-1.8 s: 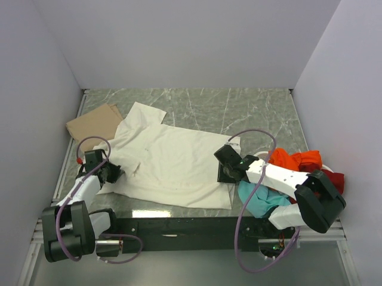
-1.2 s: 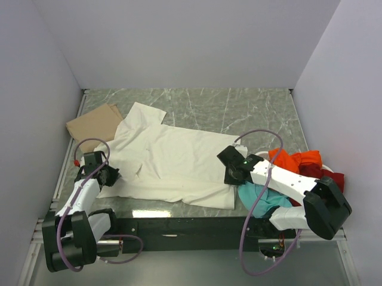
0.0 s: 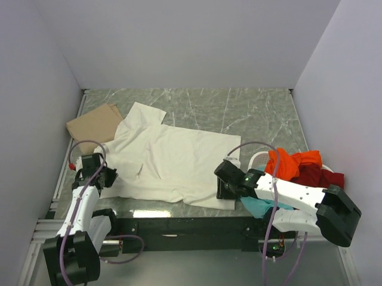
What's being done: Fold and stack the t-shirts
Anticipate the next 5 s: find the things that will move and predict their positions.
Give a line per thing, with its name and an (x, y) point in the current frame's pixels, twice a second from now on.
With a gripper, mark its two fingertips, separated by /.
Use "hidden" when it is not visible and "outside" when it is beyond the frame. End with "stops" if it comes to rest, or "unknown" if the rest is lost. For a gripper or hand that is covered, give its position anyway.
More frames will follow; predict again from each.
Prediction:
white t-shirt: (168, 161) (168, 161) (169, 162) (170, 163) (170, 163) (170, 163) (169, 163) (169, 163) (169, 163) (169, 165) (166, 169)
robot's left gripper: (116, 175)/(116, 175) (112, 177)/(112, 177) (108, 176)/(108, 176) (106, 176)/(106, 176) (101, 185)/(101, 185) (99, 180)/(99, 180) (95, 175)/(95, 175) (119, 154)/(119, 154) (134, 157)/(134, 157) (130, 169)/(130, 169) (124, 179)/(124, 179)
robot's right gripper: (217, 196)/(224, 196) (218, 198)/(224, 199) (221, 200)/(228, 201) (216, 202)/(225, 202) (218, 206)/(226, 207) (223, 209)/(231, 209) (221, 205)/(230, 204) (200, 182)/(209, 181) (191, 179)/(198, 178) (187, 187)/(195, 186) (188, 193)/(196, 191)

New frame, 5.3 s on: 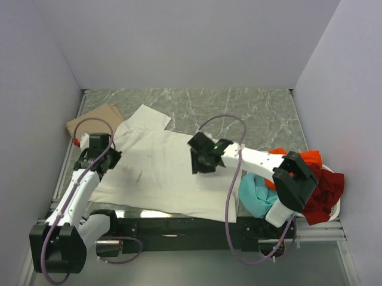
robot's left gripper: (119, 157)/(119, 157) (126, 109)/(126, 109) (140, 99)/(140, 98) (148, 99)/(149, 99) (147, 100)/(150, 98) (142, 99)/(144, 98) (139, 105)/(143, 103) (141, 105)/(144, 104) (144, 105)/(144, 105) (145, 106)/(145, 106) (141, 98)/(141, 98)
robot's right gripper: (194, 172)/(203, 172) (228, 132)/(236, 135) (241, 135)/(248, 138) (242, 143)/(247, 145) (244, 144)/(244, 144) (244, 145)/(244, 145) (244, 146)/(244, 146) (244, 146)/(244, 146) (243, 147)/(243, 147) (242, 138)/(242, 138) (242, 124)/(242, 124)

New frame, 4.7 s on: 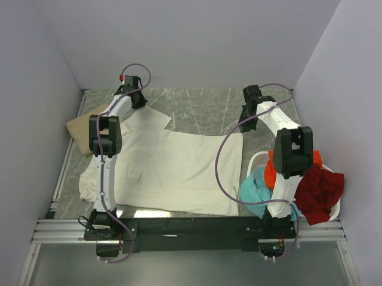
white t-shirt: (166, 167) (167, 162) (167, 162) (167, 162) (167, 162) (167, 162) (168, 160) (171, 156) (171, 156) (169, 159) (168, 165)
robot's left gripper: (144, 105)/(144, 105) (140, 93)/(140, 93) (137, 101)/(142, 98) (137, 105)/(143, 102) (141, 106)/(144, 104) (143, 106)/(143, 106) (142, 105)/(142, 105) (140, 92)/(140, 92) (137, 95)/(137, 95) (131, 117)/(131, 117) (116, 126)/(116, 126)
robot's right gripper: (242, 132)/(242, 132) (241, 123)/(241, 123) (241, 124)/(241, 124) (241, 124)/(241, 124) (240, 125)/(240, 125) (240, 125)/(240, 125) (241, 123)/(241, 123) (243, 112)/(243, 112) (245, 119)/(245, 119) (249, 131)/(249, 131) (249, 143)/(249, 143)

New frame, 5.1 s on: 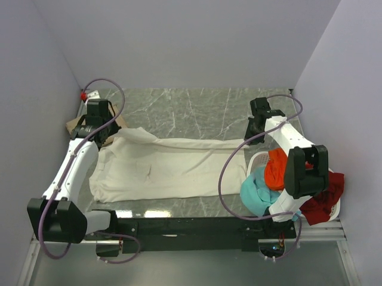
robot's left gripper: (114, 127)/(114, 127) (109, 141)/(109, 141) (107, 154)/(107, 154) (104, 169)/(110, 164) (106, 158)/(116, 149) (100, 145)/(110, 135) (103, 139)/(112, 130) (105, 140)/(114, 133) (114, 143)/(120, 138) (113, 144)/(113, 144) (104, 146)/(104, 146)
robot's right gripper: (249, 144)/(249, 144) (249, 153)/(249, 153) (247, 157)/(247, 157) (245, 158)/(248, 158) (241, 149)/(249, 151) (240, 145)/(248, 147) (240, 147)/(244, 148) (242, 147)/(243, 147) (243, 147)/(243, 147) (243, 144)/(243, 144) (242, 135)/(242, 135)

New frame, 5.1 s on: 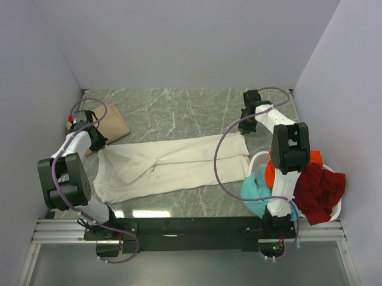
robot's left gripper: (103, 147)/(103, 147) (100, 149)/(103, 146) (93, 145)/(102, 137) (105, 161)/(115, 151) (110, 162)/(119, 151) (112, 165)/(121, 154) (114, 165)/(122, 155) (120, 170)/(128, 160) (124, 174)/(130, 168) (132, 174)/(132, 174) (130, 173)/(130, 173)
robot's right gripper: (243, 134)/(243, 134) (244, 129)/(244, 129) (244, 122)/(252, 124) (187, 117)/(194, 117) (149, 145)/(155, 144) (142, 146)/(148, 145) (140, 151)/(145, 149) (145, 155)/(145, 155) (145, 153)/(145, 153) (147, 154)/(147, 154) (153, 155)/(153, 155)

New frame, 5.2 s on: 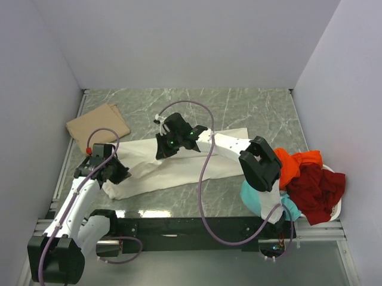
robot's left gripper: (130, 174)/(130, 174) (131, 176)/(131, 176) (134, 179)/(134, 179) (134, 189)/(137, 185) (129, 170)/(137, 161) (113, 158)/(120, 149) (109, 156)/(114, 151) (109, 156)/(110, 155) (109, 159)/(112, 155) (109, 156)/(114, 149) (113, 156)/(113, 156)
robot's right gripper: (157, 158)/(157, 158) (163, 166)/(163, 166) (165, 167)/(165, 167) (168, 170)/(168, 170) (172, 166)/(176, 163) (168, 159)/(172, 157) (201, 139)/(205, 139) (216, 142)/(220, 143) stops

